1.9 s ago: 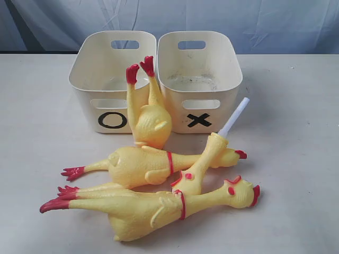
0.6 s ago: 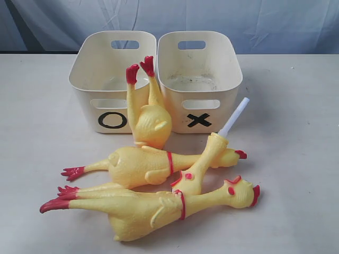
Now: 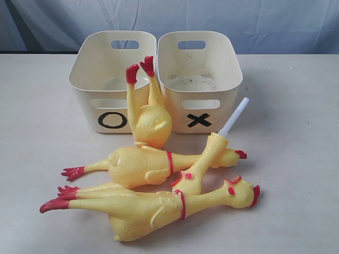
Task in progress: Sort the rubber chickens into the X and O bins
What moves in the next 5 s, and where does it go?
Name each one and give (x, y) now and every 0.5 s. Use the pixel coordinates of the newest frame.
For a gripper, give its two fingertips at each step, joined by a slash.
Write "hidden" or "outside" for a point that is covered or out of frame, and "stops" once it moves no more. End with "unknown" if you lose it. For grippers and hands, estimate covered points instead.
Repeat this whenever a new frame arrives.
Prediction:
whole yellow rubber chicken: (154, 208) (154, 208) (154, 208) (154, 208) (154, 208) (154, 208) (171, 222) (76, 109) (41, 26) (63, 17) (85, 28)
robot's right gripper: outside outside (331, 67)/(334, 68) (200, 108)/(202, 107) (116, 151)/(118, 149) (143, 252)/(150, 208) outside/(155, 224) outside outside (54, 28)/(62, 20) (76, 36)/(102, 27)

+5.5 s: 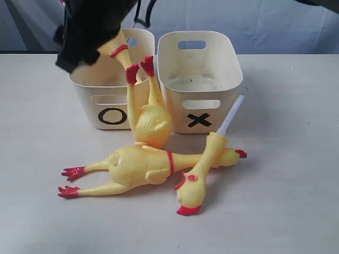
whole yellow rubber chicken: (106, 38) (107, 38) (107, 38) (107, 38) (107, 38) (107, 38) (107, 38) (107, 38) (108, 39) (115, 42) (121, 42)
whole yellow rubber chicken: (146, 168) (146, 168) (146, 168) (146, 167) (146, 167) (147, 169) (94, 129) (59, 69) (64, 23) (95, 32) (104, 44)
rubber chicken head with white tube: (204, 167) (204, 167) (204, 167) (203, 165) (202, 165) (202, 166) (203, 211) (195, 238) (182, 241) stops
cream bin marked O: (113, 78) (113, 78) (113, 78) (113, 78) (113, 78) (113, 78) (113, 78) (113, 78) (113, 78) (127, 77) (143, 76)
cream bin marked X: (199, 81) (199, 81) (199, 81) (199, 81) (199, 81) (199, 81) (199, 81) (199, 81) (199, 81) (214, 80) (233, 77)
robot's right gripper: (63, 85)/(79, 59) (104, 125)/(116, 99) (137, 185)/(132, 155) (126, 201)/(119, 171) (132, 207)/(127, 186) (132, 209)/(127, 191) (66, 202)/(61, 180) outside outside (91, 40)/(97, 31) (75, 48)/(92, 28)

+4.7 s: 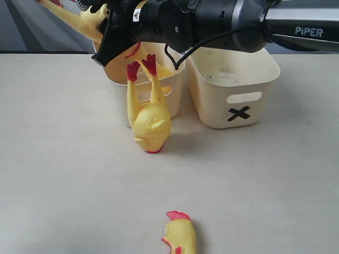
whole yellow rubber chicken: (105, 38) (103, 48) (105, 43) stops
headless rubber chicken body: (149, 115) (149, 115) (149, 115) (149, 115) (149, 115) (150, 116) (184, 151) (205, 177) (205, 183) (212, 185) (191, 73)
robot's right gripper: (97, 46)/(109, 30) (54, 36)/(71, 14) (109, 99)/(121, 73) (135, 88)/(141, 61) (138, 117)/(167, 97) (135, 140)/(154, 128) (161, 131)/(167, 126) (193, 125)/(198, 119) (200, 204)/(212, 174) (206, 208)/(215, 185) (183, 106)/(197, 82)

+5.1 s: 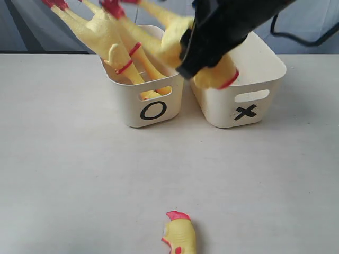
headless rubber chicken body: (185, 47) (205, 35) (221, 36) (219, 55) (218, 58) (217, 60) (217, 60) (217, 60) (217, 60) (220, 60) (220, 60)
rubber chicken head with white tube: (181, 241) (181, 241) (181, 241) (181, 241) (181, 241) (179, 242) (177, 218) (191, 94) (217, 27) (206, 45) (202, 53)
robot's right gripper: (184, 69)/(200, 46) (214, 22)/(235, 16) (211, 46)/(241, 40) (230, 75)/(255, 65) (208, 201)/(234, 191) outside/(195, 248) outside (167, 81)/(175, 73) outside (192, 10)/outside (246, 40)/(249, 38)

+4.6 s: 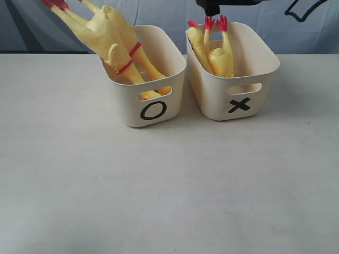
robot's right gripper: (196, 16)/outside (259, 58)/(261, 57) outside outside outside outside outside outside outside stops

